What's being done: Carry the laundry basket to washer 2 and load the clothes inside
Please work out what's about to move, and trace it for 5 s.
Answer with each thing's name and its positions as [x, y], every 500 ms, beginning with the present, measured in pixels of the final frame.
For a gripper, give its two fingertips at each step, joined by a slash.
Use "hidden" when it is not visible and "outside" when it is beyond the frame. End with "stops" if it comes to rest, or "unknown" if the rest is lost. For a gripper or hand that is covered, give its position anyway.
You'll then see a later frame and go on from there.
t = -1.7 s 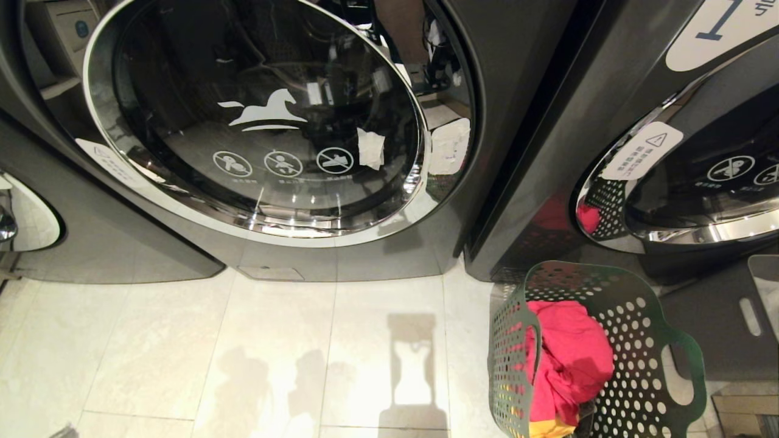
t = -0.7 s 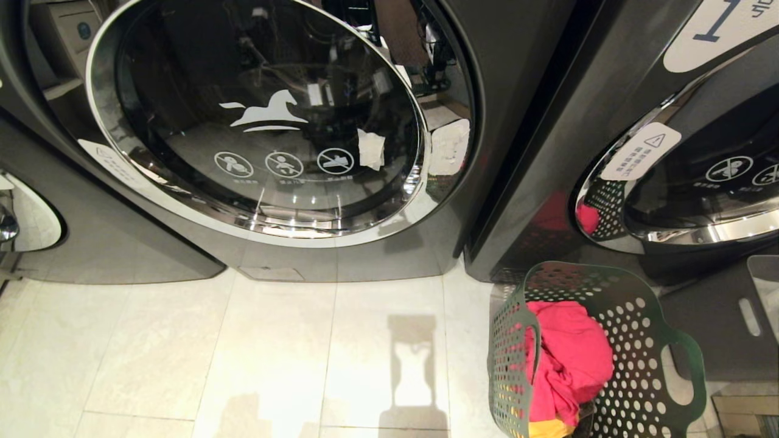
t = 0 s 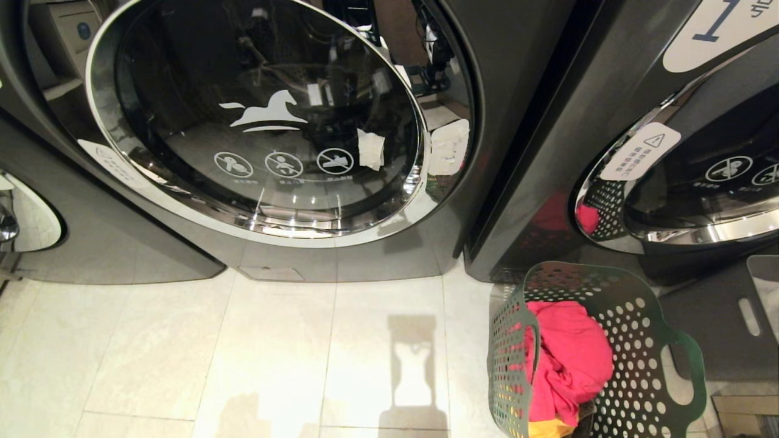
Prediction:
round glass washer door with chrome rim: [258, 97] [258, 97] [274, 118] [294, 145] [310, 176] [316, 192] [316, 195] [301, 195] [262, 195] [223, 196] [184, 197]

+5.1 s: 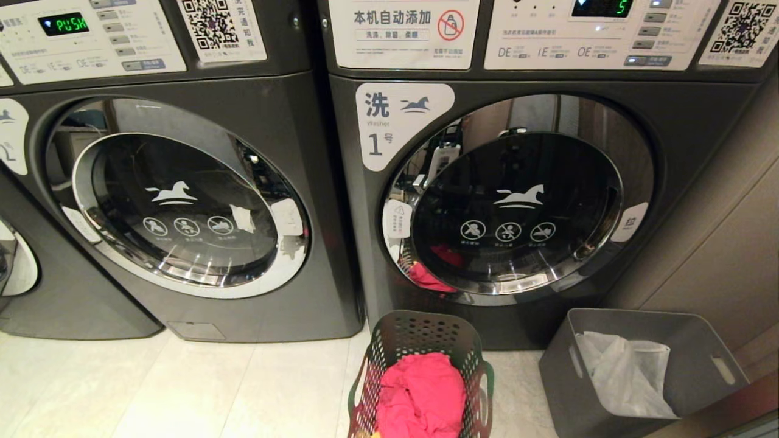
round glass washer door with chrome rim: [179, 197] [179, 197] [127, 223] [50, 266] [39, 277] stops
robot's left gripper: outside outside outside outside outside outside outside outside outside [6, 320]/[43, 301] [21, 301]/[66, 295]

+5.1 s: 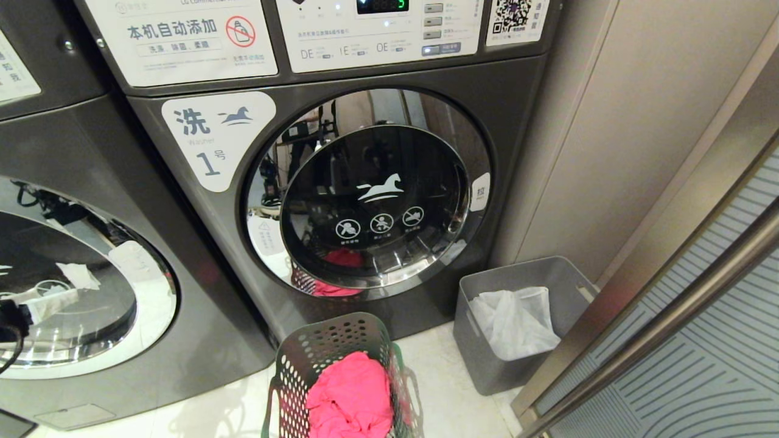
robot's left gripper: [38, 297]/[82, 295] [88, 285]/[123, 293] [79, 290]/[112, 300] [85, 285]/[110, 301] [87, 285]/[111, 301] [103, 280]/[123, 294] [116, 271]/[135, 285] [123, 266]/[142, 280] [130, 266]/[149, 279] [124, 267]/[140, 282] [121, 271]/[136, 286]

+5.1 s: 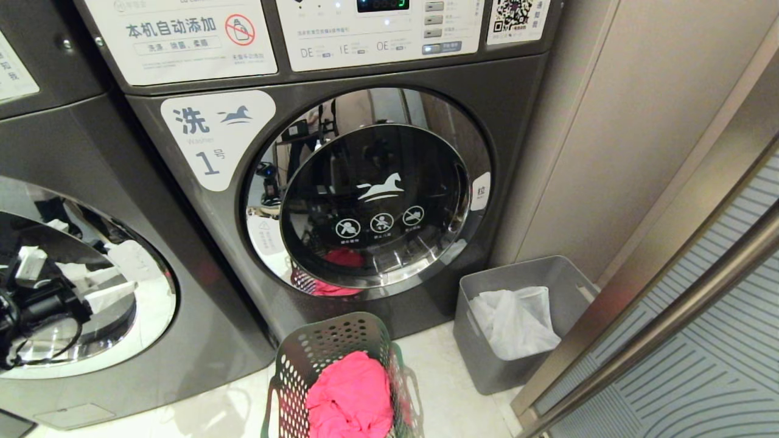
robot's left gripper: [122, 271]/[138, 286] [132, 269]/[147, 284] [137, 267]/[151, 282] [151, 271]/[160, 289] [153, 274]/[158, 296] [156, 276]/[159, 299] [112, 281]/[117, 302] [53, 285]/[64, 305] outside [44, 309]/[55, 327] [124, 310]/[128, 328]

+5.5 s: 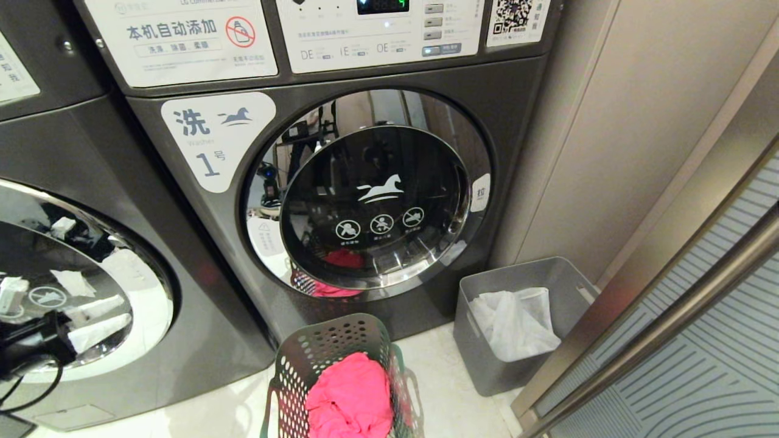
robot's left gripper: [121, 302]/[128, 321] [111, 290]/[123, 307] [106, 287]/[122, 303] [107, 286]/[124, 301] [115, 283]/[133, 297] [119, 280]/[137, 295] [123, 277]/[142, 291] [127, 275]/[144, 289] [124, 278]/[139, 293] [114, 282]/[126, 299] [114, 283]/[126, 300]

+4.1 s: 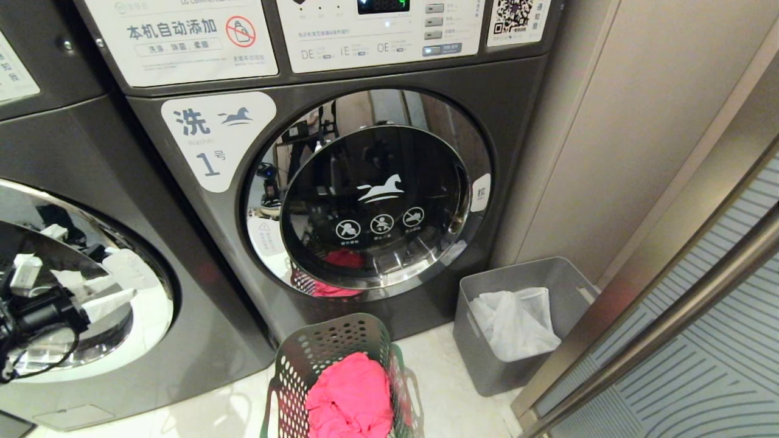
round glass washer door with chrome rim: [35, 281] [35, 281] [35, 281] [35, 281] [34, 283] [32, 288] [29, 296] [21, 329] [2, 377] hidden hidden
robot's left gripper: [121, 279]/[135, 294] [113, 283]/[125, 300] [114, 283]/[127, 299] [119, 276]/[133, 292] [129, 277]/[139, 294] [120, 281]/[125, 302] [20, 300]/[34, 319] outside outside outside outside/[23, 295]

